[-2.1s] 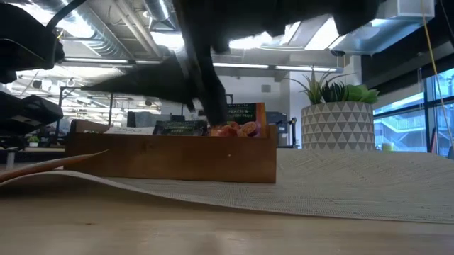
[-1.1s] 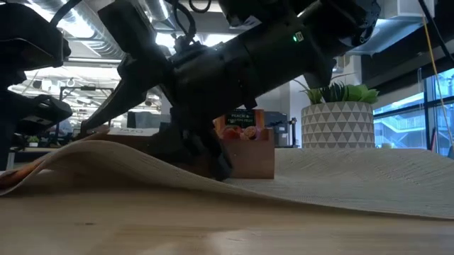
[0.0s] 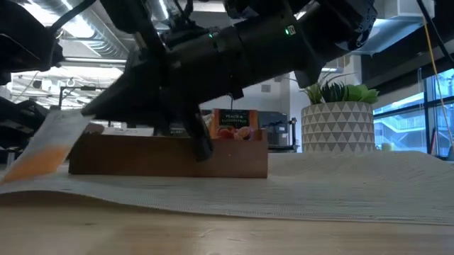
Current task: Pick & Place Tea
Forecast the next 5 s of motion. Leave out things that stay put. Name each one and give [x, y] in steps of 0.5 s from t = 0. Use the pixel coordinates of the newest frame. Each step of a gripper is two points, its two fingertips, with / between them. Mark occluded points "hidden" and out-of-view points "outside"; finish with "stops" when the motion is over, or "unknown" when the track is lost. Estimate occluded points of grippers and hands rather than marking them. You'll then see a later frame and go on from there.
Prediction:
white and orange Tazo tea packet: [48, 147] [142, 73] [109, 112] [110, 113] [105, 131] stops
peach and passion fruit tea packet: [234, 135] [226, 132] stops
wooden tea box: [169, 153] [154, 152] stops
woven beige table runner: [236, 188] [227, 198] stops
robot's right gripper: [88, 114]/[89, 114] [146, 44]/[146, 44] [125, 85]/[125, 85] [125, 91]/[125, 92] [117, 112]/[117, 112] [113, 108]/[120, 110] outside/[81, 13] outside/[90, 10] outside/[91, 18] outside/[93, 21] [47, 89]/[92, 134]

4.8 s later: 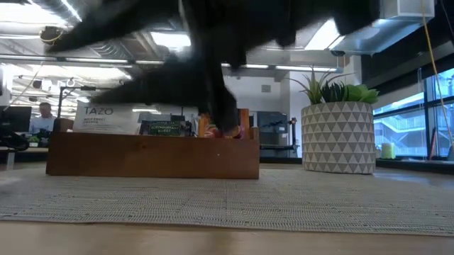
white and orange Tazo tea packet: [1, 184] [10, 195] [20, 174] [32, 173] [32, 173] [34, 175] [62, 126] [97, 110] [114, 97] [116, 98] [114, 111]
woven beige table runner: [227, 199] [227, 199] [229, 197] [233, 187] [233, 186] [233, 186] [228, 197] stops
robot's right gripper: [50, 40]/[91, 91] [39, 76]/[95, 138] [38, 70]/[94, 137] [59, 104]/[100, 148] [58, 114]/[87, 145] [82, 141]/[84, 144] [92, 79]/[92, 79] [121, 35]/[121, 35] [130, 76]/[130, 76] [126, 71]/[126, 71] [129, 80]/[129, 80]

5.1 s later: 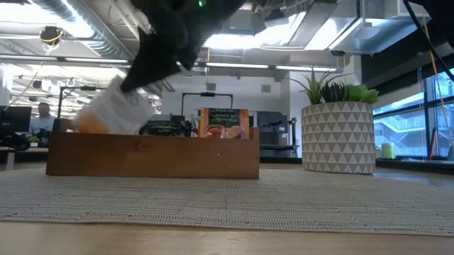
white and orange Tazo tea packet: [113, 114] [109, 117] [109, 117] [109, 117] [109, 117] [109, 117] [109, 117] [109, 117] [112, 113] [128, 61] [109, 95]
robot's left gripper: outside outside outside [10, 6]/[1, 1] [165, 62]/[156, 54] [167, 72]/[157, 56] [144, 85]/[135, 76] [139, 104]/[132, 99] [135, 101]/[135, 100] [154, 28]/[154, 28] [123, 64]/[123, 64]
robot's right gripper: [126, 87]/[126, 87] [121, 85]/[125, 85] [151, 16]/[159, 24] outside [343, 29]/[331, 44] [350, 37]/[335, 51] [320, 52]/[313, 63] [321, 54]/[313, 64] [322, 57]/[314, 66] [324, 62]/[317, 72] [324, 62]/[317, 72]

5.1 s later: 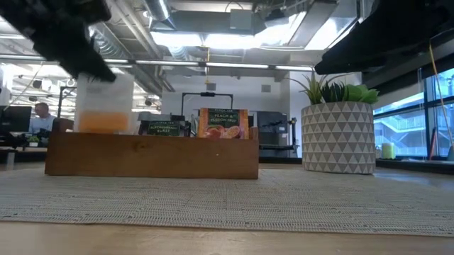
white and orange Tazo tea packet: [104, 104] [102, 124] [99, 137] stops
peach and passion fruit tea packet: [223, 133] [222, 133] [221, 133] [219, 133] [218, 133] [218, 133] [218, 133] [218, 133] [218, 133] [215, 139] [215, 141]
robot's left gripper: [116, 76]/[116, 76] [106, 99]/[106, 99] [108, 121]/[108, 121] [106, 117]/[105, 117] [114, 107]/[109, 103] [175, 34]/[170, 23] [227, 87]/[227, 81] [227, 114]/[227, 111] [226, 114]/[226, 111] [222, 118]/[222, 118] [224, 125]/[224, 125]
robot's right gripper: [324, 61]/[317, 72] [324, 62]/[317, 72] [324, 62]/[317, 72] [324, 62]/[317, 72] [324, 62]/[317, 72] [320, 61]/[313, 71] [315, 64]/[310, 73] stops

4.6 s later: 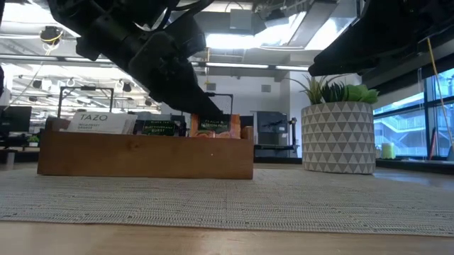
robot's left gripper: [222, 118]/[222, 118] [224, 130]/[224, 130] [225, 127]/[225, 127] [219, 80]/[218, 75] [139, 48]/[133, 37] [121, 36]/[115, 25] [124, 52]/[118, 43] [113, 54]/[108, 45] [114, 57]/[109, 48] [113, 52]/[107, 44] [113, 53]/[107, 45]
robot's right gripper: [316, 64]/[310, 73] [316, 64]/[310, 73] [316, 64]/[310, 73] [316, 64]/[310, 73] [345, 107]/[340, 113] [394, 49]/[367, 71] [374, 48]/[354, 65] [361, 58]/[346, 72] [361, 47]/[348, 61] [389, 23]/[369, 39] [403, 31]/[381, 45]

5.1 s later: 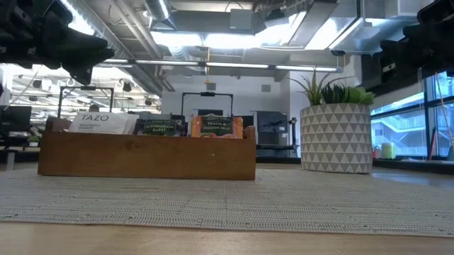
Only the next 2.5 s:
robot's right gripper: [403, 33]/[381, 46] [393, 45]/[374, 58] stops

